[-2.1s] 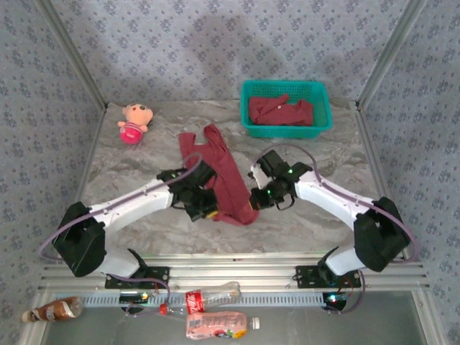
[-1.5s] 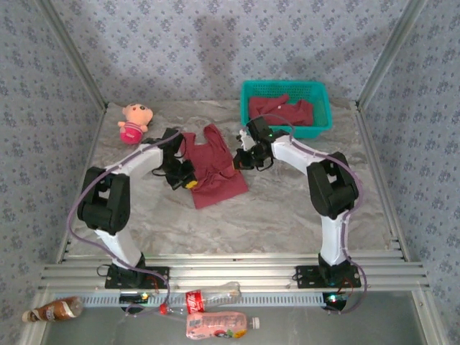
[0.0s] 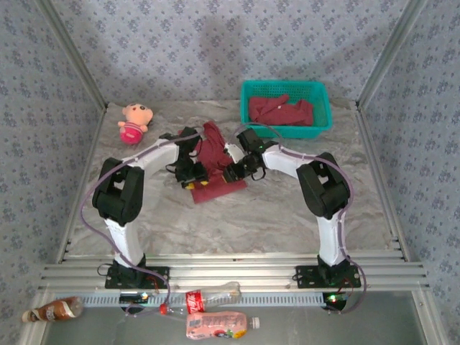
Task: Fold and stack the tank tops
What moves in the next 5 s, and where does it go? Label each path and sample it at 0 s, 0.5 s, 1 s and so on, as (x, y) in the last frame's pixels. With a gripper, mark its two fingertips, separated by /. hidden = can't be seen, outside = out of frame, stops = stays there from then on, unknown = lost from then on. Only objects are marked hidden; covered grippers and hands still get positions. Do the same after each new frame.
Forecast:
dark red tank top: (212, 167) (212, 167) (212, 167) (212, 167) (213, 169) (217, 180) (219, 186) (216, 176) (215, 168) (215, 164) (215, 164)
robot's left gripper: (194, 187)/(204, 184) (187, 167)/(197, 164) (176, 165)/(189, 161) (190, 206)/(203, 200) (198, 202)/(204, 199) (200, 204)/(200, 204) (201, 204)/(201, 204) (199, 172)/(199, 172) (196, 163)/(198, 161) (187, 151)/(197, 146) (188, 160)/(200, 158)
robot's right gripper: (225, 178)/(230, 176) (221, 162)/(227, 160) (233, 163)/(242, 158) (234, 186)/(243, 177) (236, 189)/(244, 184) (242, 197)/(243, 197) (245, 206)/(247, 206) (235, 172)/(237, 171) (230, 153)/(232, 154) (228, 140)/(233, 140) (227, 152)/(234, 151)

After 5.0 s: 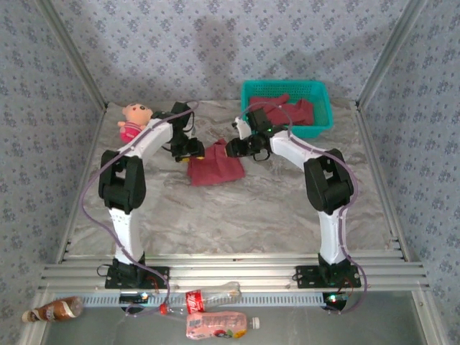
dark red tank top: (215, 164) (214, 163) (213, 162) (213, 162) (212, 158) (195, 146) (180, 134) stops
robot's left gripper: (188, 160)/(200, 158) (191, 147)/(194, 146) (183, 151)/(191, 149) (183, 169)/(195, 165) (191, 174)/(195, 172) (173, 144)/(173, 144) (158, 140)/(158, 140) (151, 142)/(159, 137) (151, 134)/(168, 126) (166, 178)/(181, 169) (169, 165)/(182, 157)
robot's right gripper: (227, 153)/(233, 152) (226, 166)/(233, 164) (226, 163)/(232, 161) (216, 149)/(223, 147) (216, 148)/(225, 145) (236, 147)/(249, 143) (257, 151)/(271, 148) (267, 139)/(282, 137) (271, 108)/(288, 108) (269, 117)/(283, 118) (274, 115)/(275, 115)

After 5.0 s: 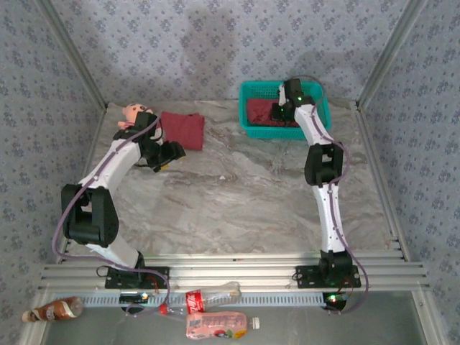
dark red tank top: (277, 113) (254, 143) (236, 169) (239, 182) (243, 194) (247, 191) (247, 170) (237, 203) (237, 207) (235, 205) (229, 205)
robot's left gripper: (169, 166)/(182, 157) (172, 147)/(185, 138) (178, 167)/(192, 159) (221, 201)/(237, 201) (224, 219)/(230, 220) (210, 165)/(210, 165) (173, 138)/(173, 138) (179, 222)/(181, 221) (184, 182)/(198, 180) (201, 214)/(210, 214) (217, 224)/(229, 220)
robot's right gripper: (274, 116)/(275, 116) (275, 78)/(275, 78) (249, 170)/(251, 169) (266, 186)/(279, 185) (253, 188)/(258, 188) (276, 191)/(277, 191) (291, 159)/(291, 159) (283, 217)/(289, 217) (272, 205)/(289, 205) (269, 186)/(274, 185) (217, 158)/(221, 156)

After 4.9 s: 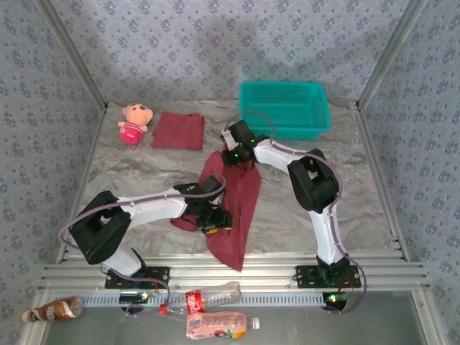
dark red tank top: (229, 206) (229, 200) (229, 194) (229, 188) (229, 188) (229, 188) (229, 188) (225, 177) (208, 127) (192, 107) (213, 143)
robot's left gripper: (218, 230)/(229, 227) (172, 217)/(185, 212) (171, 234)/(179, 232) (192, 232)/(199, 231) (187, 229)/(199, 226) (186, 229)/(193, 227) (184, 222)/(190, 221) (183, 191)/(183, 191) (125, 91)/(125, 91) (106, 84)/(106, 84) (183, 221)/(183, 221)
robot's right gripper: (225, 160)/(229, 159) (228, 167)/(239, 161) (244, 226)/(254, 219) (257, 193)/(264, 189) (279, 210)/(292, 208) (288, 214)/(294, 213) (289, 212)/(290, 212) (277, 182)/(278, 182) (257, 62)/(257, 62) (255, 58)/(256, 58) (291, 188)/(291, 188)

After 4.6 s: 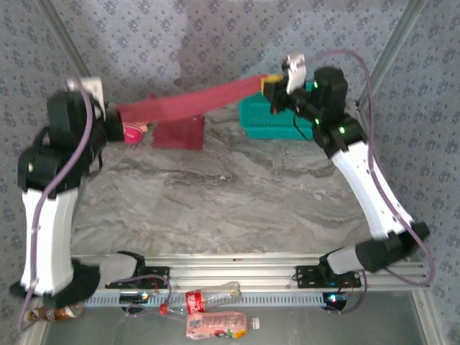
dark red tank top: (188, 104) (219, 153) (240, 183) (246, 187) (249, 187) (259, 190) (254, 183) (245, 189) (239, 193) stops
robot's left gripper: (111, 114)/(111, 114) (194, 230)/(194, 230) (232, 242)/(236, 243) (212, 180)/(224, 183) (202, 193)/(213, 196) (222, 223)/(234, 225) (185, 189)/(196, 188) (164, 213)/(174, 211) (179, 214)/(192, 211) (209, 230)/(221, 225) (214, 229)/(217, 228)
robot's right gripper: (263, 81)/(264, 80) (293, 196)/(294, 196) (305, 192)/(308, 192) (290, 178)/(302, 180) (274, 192)/(286, 195) (288, 173)/(301, 175) (282, 165)/(296, 165) (270, 210)/(285, 210) (283, 212)/(300, 213) (289, 225)/(306, 228) (288, 230)/(296, 233)

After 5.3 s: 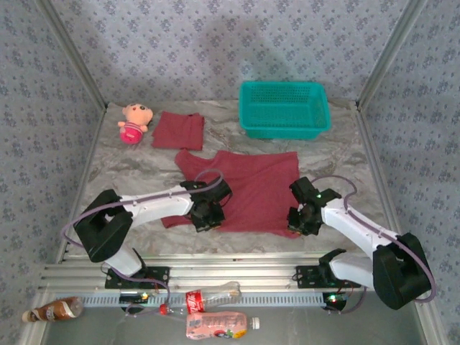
robot's left gripper: (214, 226)/(215, 226) (212, 207)/(213, 207) (211, 213)/(212, 213) (212, 214)/(213, 214) (215, 215)/(216, 215) (214, 205)/(215, 205) (214, 199)/(218, 198) (192, 200)/(206, 198) (170, 230)/(185, 228) (164, 219)/(174, 219) (166, 213)/(166, 213)
robot's right gripper: (292, 229)/(296, 230) (293, 214)/(295, 215) (282, 231)/(293, 235) (287, 240)/(290, 241) (296, 215)/(297, 215) (291, 207)/(293, 207) (292, 199)/(295, 201) (294, 193)/(305, 196) (273, 209)/(283, 211) (280, 214)/(290, 216) (281, 214)/(291, 216)

